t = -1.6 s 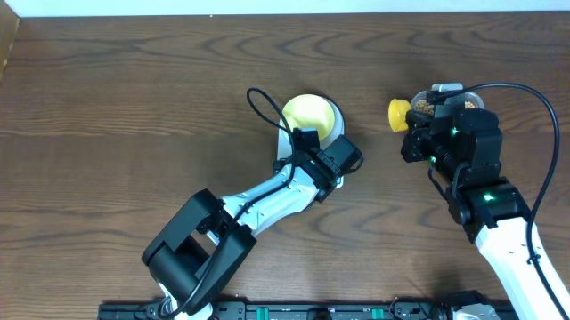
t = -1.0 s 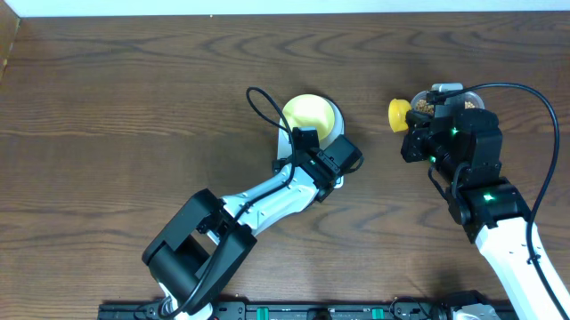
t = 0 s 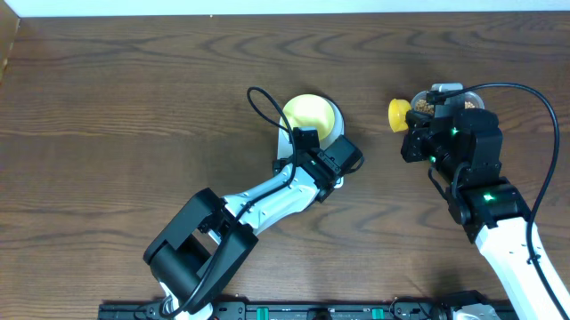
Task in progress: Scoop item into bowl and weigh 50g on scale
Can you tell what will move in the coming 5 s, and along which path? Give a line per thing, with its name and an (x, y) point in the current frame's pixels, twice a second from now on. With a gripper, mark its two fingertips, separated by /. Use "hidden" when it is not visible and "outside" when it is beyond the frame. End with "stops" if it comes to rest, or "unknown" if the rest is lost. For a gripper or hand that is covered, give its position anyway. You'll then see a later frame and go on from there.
yellow measuring scoop: (404, 116) (404, 116) (404, 116) (404, 116) (404, 119) (404, 125) (404, 128) (404, 128) (404, 128) (405, 128) (414, 127)
robot's left gripper: (281, 170)/(316, 167) (281, 169)/(316, 166) (281, 168)/(317, 165) (281, 168)/(317, 165) (281, 168)/(317, 165) (281, 168)/(317, 165) (281, 168)/(317, 165) (282, 166)/(318, 163) (263, 148)/(303, 142) (259, 147)/(299, 140) (195, 134)/(231, 115)
robot's right gripper: (408, 114)/(408, 114) (408, 114)/(408, 114) (408, 114)/(408, 114) (408, 114)/(408, 114) (408, 116)/(408, 116) (407, 122)/(407, 122) (407, 124)/(407, 124) (407, 125)/(407, 125) (407, 125)/(407, 125) (407, 125)/(407, 125) (417, 123)/(417, 123)

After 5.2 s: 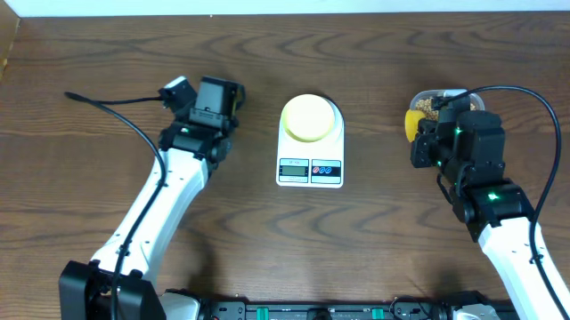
yellow measuring scoop: (419, 126) (426, 131) (431, 133) (431, 130) (430, 125) (430, 120) (431, 116) stops
robot's left gripper: (179, 133)/(213, 111) (175, 141)/(209, 119) (175, 141)/(209, 119) (175, 141)/(209, 119) (175, 141)/(209, 119) (175, 142)/(209, 119) (179, 143)/(212, 121) (234, 148)/(271, 134) (272, 166)/(309, 161) (277, 168)/(313, 164) (277, 168)/(313, 165)
robot's right gripper: (421, 123)/(421, 123) (429, 126)/(429, 126) (438, 128)/(438, 128) (437, 123)/(437, 123) (434, 119)/(434, 119) (434, 115)/(434, 115) stops

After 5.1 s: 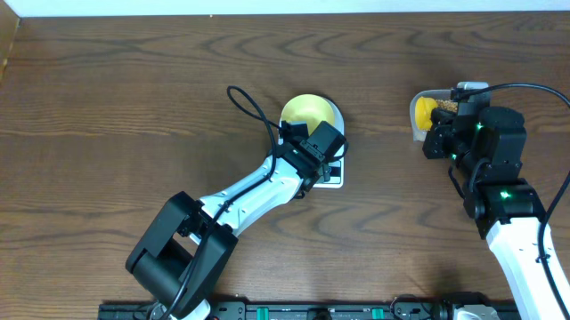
yellow measuring scoop: (431, 114) (431, 114) (431, 114) (431, 114) (430, 114) (430, 115) (430, 115) (430, 118) (428, 132) (426, 145) (424, 149)
robot's left gripper: (278, 169)/(314, 165) (284, 172)/(320, 168) (280, 171)/(316, 168) (280, 172)/(315, 169) (279, 172)/(314, 169) (278, 164)/(316, 161) (277, 165)/(312, 180) (252, 143)/(285, 155) stops
robot's right gripper: (433, 112)/(433, 112) (433, 112)/(433, 112) (433, 112)/(433, 112) (433, 112)/(433, 112) (433, 112)/(433, 112) (433, 112)/(433, 112) (433, 113)/(433, 113) (432, 116)/(432, 116) (431, 122)/(431, 122) (427, 139)/(427, 139) (427, 141)/(427, 141)

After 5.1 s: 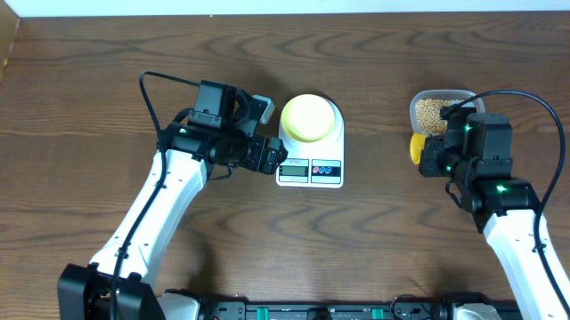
yellow measuring scoop: (424, 149) (424, 149) (425, 146) (428, 145) (432, 143) (435, 140) (436, 142) stops
robot's left gripper: (253, 143)/(285, 155) (253, 143)/(285, 155) (253, 143)/(285, 155) (253, 143)/(285, 155) (253, 143)/(285, 155) (253, 143)/(285, 155) (253, 141)/(286, 153) (261, 119)/(293, 134) (278, 138)/(310, 156) (266, 142)/(305, 155) (269, 155)/(308, 168)
robot's right gripper: (427, 141)/(427, 141) (427, 141)/(427, 141) (428, 139)/(428, 139) (437, 132)/(437, 132) (438, 129)/(438, 129) (444, 125)/(444, 125) (442, 117)/(442, 117) (446, 115)/(446, 115) stops

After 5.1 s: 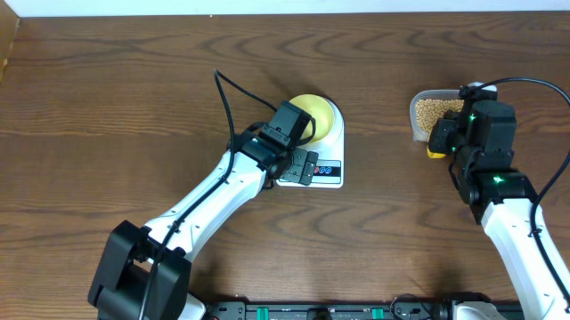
robot's left gripper: (268, 154)/(307, 167) (278, 158)/(315, 172) (276, 157)/(314, 169) (272, 155)/(310, 165) (280, 159)/(318, 171) (281, 160)/(319, 172) (282, 160)/(320, 171) (280, 159)/(318, 169) stops

